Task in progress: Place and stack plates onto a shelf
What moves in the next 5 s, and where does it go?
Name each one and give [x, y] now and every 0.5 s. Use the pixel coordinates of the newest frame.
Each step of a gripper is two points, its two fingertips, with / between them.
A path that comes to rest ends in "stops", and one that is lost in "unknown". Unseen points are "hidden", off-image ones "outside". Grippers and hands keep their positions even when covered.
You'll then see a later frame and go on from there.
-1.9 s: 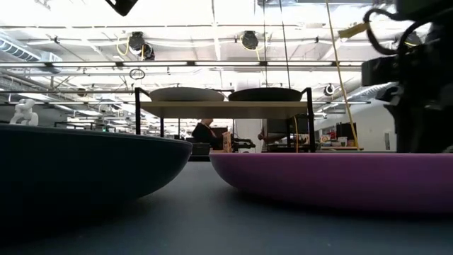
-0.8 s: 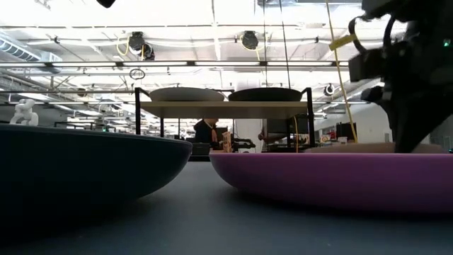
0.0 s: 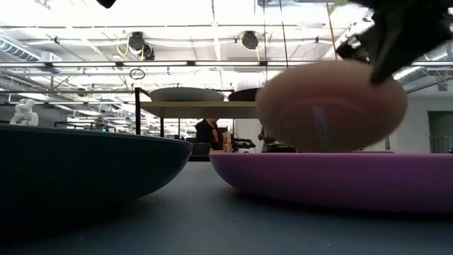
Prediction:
pink plate: [331, 106] [288, 30] [258, 0] [258, 7] [256, 19] [246, 34] [250, 53] [257, 67] [257, 68] [252, 68] [251, 58]
robot's right gripper: [375, 77]/[374, 77] outside outside [265, 11]/[265, 11] [262, 22]/[262, 22] [255, 40]/[255, 40] [261, 53]/[261, 52] [265, 68]/[265, 68] [265, 69]/[265, 69] [262, 68]/[262, 67] [258, 55]/[258, 55]

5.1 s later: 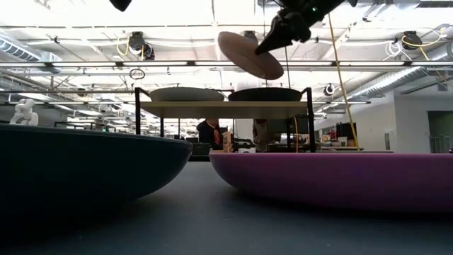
pink plate: [251, 55] [257, 76] [257, 82] [262, 84] [263, 85] [264, 88] [264, 90] [263, 90] [262, 90] stops
robot's right gripper: [259, 51]/[259, 51] [260, 73]/[260, 72] [261, 80]/[261, 80] [267, 84]/[267, 83] [268, 85]/[268, 85] [271, 85]/[271, 84] [270, 80]/[270, 78] [279, 67]/[279, 67] [289, 78]/[289, 78] [289, 78]/[289, 78] [286, 55]/[286, 55]

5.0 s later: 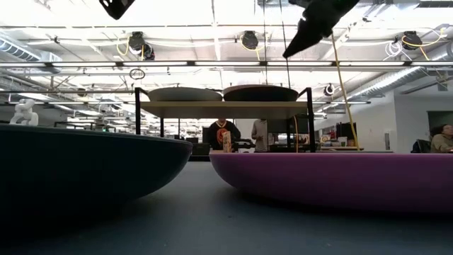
dark teal plate: [60, 171] [60, 171] [60, 171] [60, 171] [60, 171] [66, 168] [81, 140] [116, 94] [162, 47] [192, 26] [193, 46]
robot's left gripper: outside [77, 8]/[69, 1] outside outside outside outside outside [50, 39]/[47, 39] [154, 22]/[153, 22] [183, 26]/[183, 26] [188, 45]/[188, 45]
robot's right gripper: [286, 55]/[286, 55] [293, 58]/[293, 58] [295, 64]/[295, 64] [296, 65]/[296, 65] [297, 65]/[297, 65] [298, 66]/[298, 66] [296, 64]/[296, 64] stops

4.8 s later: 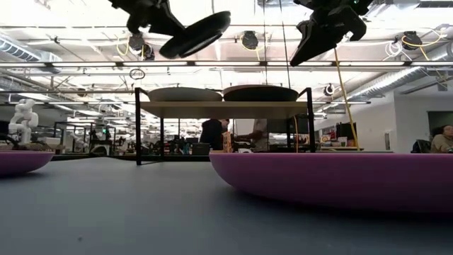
dark teal plate: [195, 35] [190, 61] [189, 70] [188, 79] [187, 85] [186, 86] [186, 85] [185, 82] [184, 79] [185, 84] [185, 87]
robot's left gripper: [189, 35]/[189, 35] [188, 57]/[188, 57] [188, 76]/[188, 77] [186, 78]/[185, 79] [181, 81]/[180, 83] [185, 74]/[183, 79] [196, 79]/[196, 81] [194, 80]/[194, 82] [188, 74]/[188, 74] stops

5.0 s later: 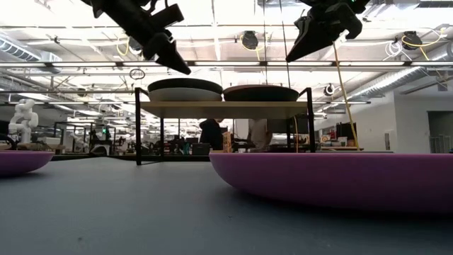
purple plate: [354, 180] [354, 180] [354, 180] [354, 180] [354, 180] [354, 180] [354, 180] [354, 180] [349, 167] [326, 105] [303, 42]
robot's left gripper: [190, 71]/[190, 72] [196, 76]/[197, 77] [199, 52]/[201, 52] [181, 60]/[182, 58] [141, 61]/[139, 56] [76, 98]/[72, 93] [43, 92]/[35, 86] [56, 91]/[50, 86] [63, 90]/[57, 85] [64, 90]/[59, 85] [67, 88]/[63, 83]
robot's right gripper: [290, 59]/[290, 59] [290, 59]/[290, 59] [290, 59]/[290, 59] [291, 59]/[291, 59] [290, 59]/[290, 59] [299, 47]/[299, 47] [325, 68]/[325, 68] [408, 94]/[398, 98] outside/[448, 138] outside [420, 48]/[419, 48]

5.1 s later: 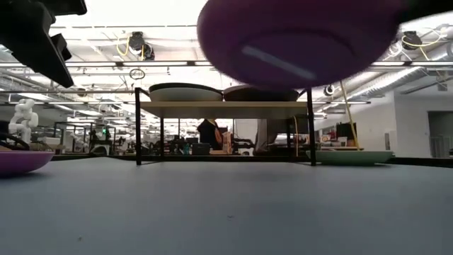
purple plate: [298, 30] [268, 18] [263, 25] [266, 39] [265, 53] [264, 68] [262, 78] [261, 85] [262, 85] [262, 83] [262, 87]
robot's left gripper: [70, 86]/[65, 81] [101, 62]/[97, 56] [128, 42]/[125, 35] [131, 39]/[128, 33] [131, 40]/[128, 33] [131, 40]/[127, 34] [131, 40]/[127, 34] [131, 40]/[127, 34] [131, 40]/[127, 34] [131, 40]/[127, 34] [128, 46]/[125, 39]
robot's right gripper: [394, 23]/[394, 23] [313, 10]/[313, 10] [284, 17]/[284, 17] [279, 32]/[279, 32] [274, 44]/[274, 44] [272, 62]/[272, 62] [269, 76]/[269, 76] [266, 83]/[266, 83] [267, 83]/[267, 82] [275, 59]/[274, 58] [286, 61]/[285, 61]

